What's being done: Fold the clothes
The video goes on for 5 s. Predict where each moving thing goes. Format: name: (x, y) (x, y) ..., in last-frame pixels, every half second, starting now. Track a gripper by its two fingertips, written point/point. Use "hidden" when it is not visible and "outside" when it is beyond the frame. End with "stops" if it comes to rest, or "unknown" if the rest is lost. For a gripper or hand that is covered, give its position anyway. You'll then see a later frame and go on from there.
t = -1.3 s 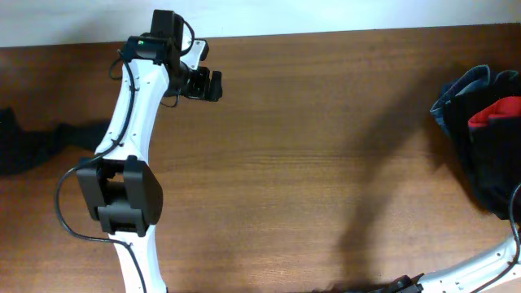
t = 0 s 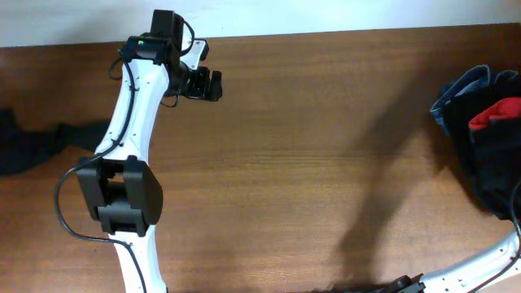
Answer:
robot's left gripper: (184, 91)/(220, 94) (184, 90)/(220, 93) (184, 82)/(220, 83) (148, 63)/(185, 56) stops
robot's right gripper: outside outside (488, 54)/(488, 54) (363, 40)/(369, 39) (299, 59)/(340, 45) (305, 58)/(347, 43) (329, 18)/(378, 3) (388, 31)/(446, 18) (380, 144)/(428, 134) (369, 182)/(412, 174) (373, 181)/(414, 180)

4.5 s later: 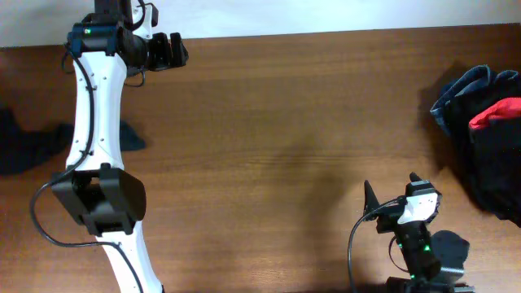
robot's left gripper: (149, 64)/(186, 56) (149, 64)/(186, 56) (149, 64)/(186, 56) (149, 64)/(186, 56) (149, 72)/(186, 64) (120, 62)/(168, 64) (128, 153)/(172, 154) (134, 182)/(177, 182) (133, 191)/(177, 191) (128, 188)/(173, 188) (128, 188)/(173, 188)

